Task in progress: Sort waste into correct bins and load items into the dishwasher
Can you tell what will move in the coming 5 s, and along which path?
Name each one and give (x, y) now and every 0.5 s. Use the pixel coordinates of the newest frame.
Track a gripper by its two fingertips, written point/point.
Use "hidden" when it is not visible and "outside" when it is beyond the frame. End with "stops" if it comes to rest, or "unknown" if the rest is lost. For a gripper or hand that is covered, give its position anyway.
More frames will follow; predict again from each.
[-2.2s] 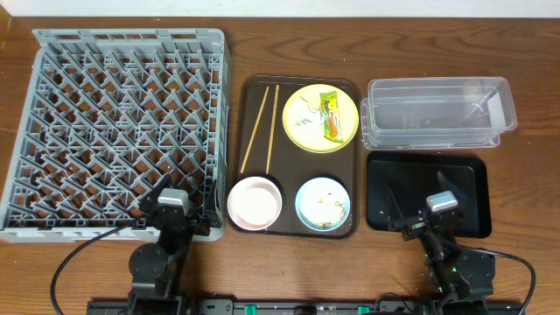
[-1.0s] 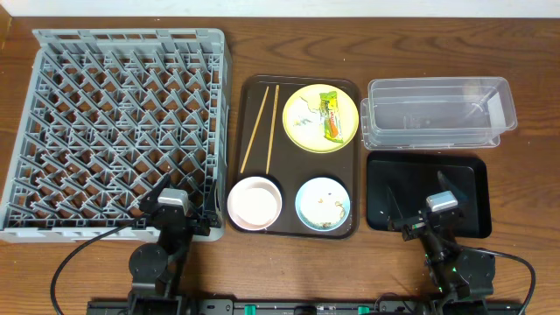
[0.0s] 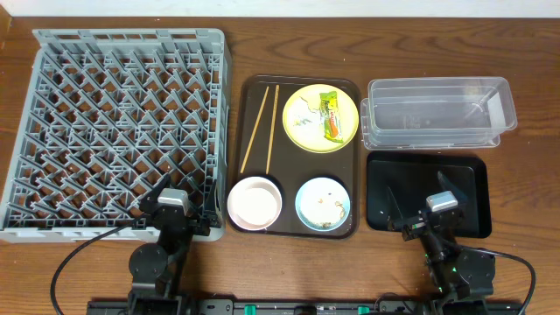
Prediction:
left gripper: (168, 174)/(213, 180) (168, 174)/(213, 180) (168, 174)/(213, 180) (168, 174)/(213, 180) (168, 174)/(213, 180) (168, 174)/(213, 180) (168, 174)/(213, 180) (183, 168)/(216, 182) (208, 157)/(220, 184) (230, 149)/(224, 186) (237, 150)/(229, 182)
right gripper: (389, 187)/(439, 171) (389, 187)/(439, 171) (389, 187)/(439, 171) (389, 187)/(439, 171) (389, 187)/(439, 171) (389, 187)/(439, 171) (389, 187)/(439, 171) (386, 186)/(421, 167) (381, 186)/(391, 160) (369, 178)/(357, 150) (324, 142)/(308, 122)

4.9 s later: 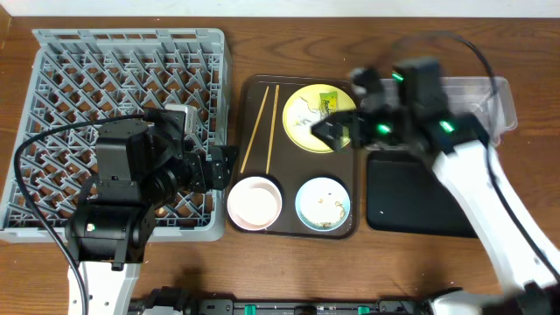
crumpled white napkin: (307, 116) (307, 115) (307, 114) (354, 105) (396, 121) hidden (397, 122) (397, 122) (397, 122) hidden hidden
green and yellow snack wrapper: (331, 116) (331, 116) (331, 116) (326, 116) (325, 116) (325, 116) (350, 114) (403, 113) (412, 120) hidden hidden
right gripper: (333, 149)/(313, 129) (303, 125)/(295, 105) (306, 124)/(302, 111) (356, 107)/(352, 98) (361, 119)/(355, 103) (315, 129)/(313, 112) (341, 122)/(347, 116) (396, 107)/(392, 97) (405, 110)/(396, 94) (349, 154)/(344, 136) (329, 182)/(329, 168)

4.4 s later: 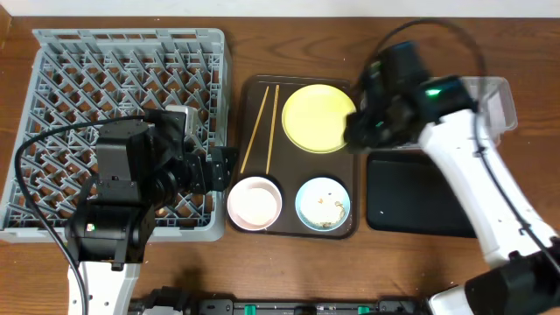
light blue bowl: (322, 204) (322, 204) (322, 204) (324, 201) (333, 189) (353, 171) (386, 166) (400, 163) (400, 164) (401, 166) (395, 166)
rice and food scraps: (324, 207) (324, 207) (324, 207) (324, 207) hidden (357, 178) (397, 183) (412, 191) stops
right gripper: (353, 149)/(347, 129) (333, 176)/(332, 161) (312, 204)/(316, 193) (301, 217)/(307, 211) (310, 200)/(315, 195) (334, 172)/(337, 165) (376, 157)/(379, 154) (398, 155)/(402, 159) (398, 156)/(401, 160) (396, 157)/(400, 161) (390, 157)/(394, 161)

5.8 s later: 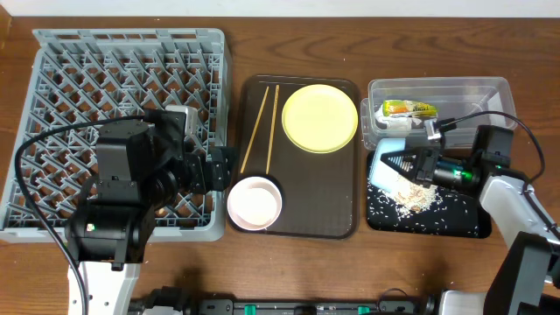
light blue bowl: (386, 164) (352, 175) (325, 189) (316, 196) stops
white cup: (256, 204) (256, 204) (256, 204) (256, 204) (258, 201) (269, 173) (282, 136) (277, 134) (278, 136) (274, 143) (266, 144)
left gripper: (238, 151)/(230, 182) (238, 151)/(230, 182) (238, 151)/(230, 182) (237, 152)/(229, 184) (228, 157)/(220, 193) (241, 152)/(235, 176) (265, 144)/(261, 147) (263, 151)/(258, 149) (263, 153)/(258, 150) (265, 156)/(260, 151) (269, 157)/(262, 150)
right gripper: (381, 157)/(384, 160) (339, 176)/(343, 175) (308, 195)/(313, 189) (286, 199)/(283, 189) (276, 199)/(268, 188) (285, 169)/(282, 162) (295, 126)/(298, 124) (289, 118)/(292, 122) (289, 118)/(293, 122) (287, 123)/(290, 128) (279, 124)/(282, 129)

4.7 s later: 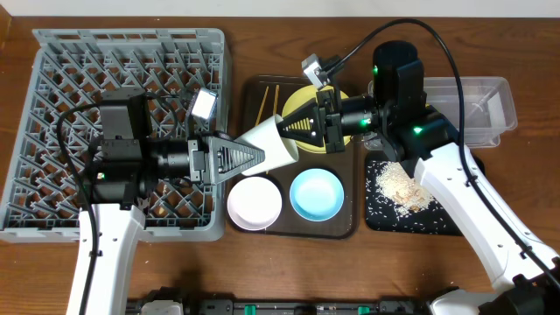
white cup: (267, 145) (266, 143) (263, 140) (263, 139) (249, 129) (186, 141) hidden hidden (103, 205) (111, 210) hidden
left gripper: (265, 156)/(260, 151) (271, 158)/(263, 150) (271, 156)/(263, 146) (268, 153)/(261, 145) (254, 140)/(248, 134) (198, 150)/(189, 138) (144, 174)/(131, 160) (128, 183)/(113, 180) (121, 192)/(101, 205) (124, 181)/(95, 209) (173, 160)/(170, 197)
right gripper: (278, 126)/(281, 130) (280, 123)/(283, 129) (282, 122)/(284, 128) (281, 121)/(284, 129) (296, 114)/(300, 112) (309, 134)/(313, 123) (310, 164)/(308, 148) (310, 175)/(304, 156) (311, 177)/(305, 157) (312, 177)/(305, 157) (311, 167)/(302, 144)

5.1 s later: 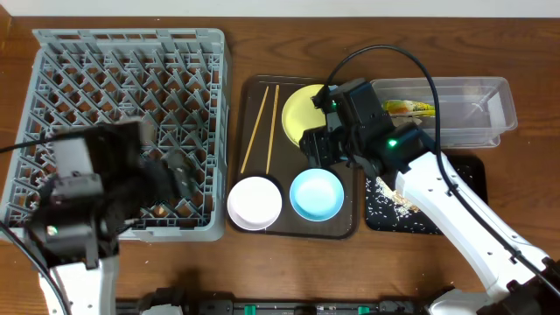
left gripper: (185, 156)/(189, 194) (222, 171)/(218, 205) (225, 171)/(220, 205) (225, 171)/(220, 205) (225, 171)/(220, 205) (225, 171)/(220, 205) (225, 171)/(220, 205) (230, 167)/(227, 197) (243, 156)/(246, 177) (256, 146)/(265, 156) (263, 142)/(277, 145)
right gripper: (311, 164)/(301, 141) (310, 166)/(301, 142) (333, 166)/(337, 147) (377, 166)/(401, 155) (421, 166)/(466, 163) (420, 170)/(468, 168) (419, 174)/(471, 173) stops

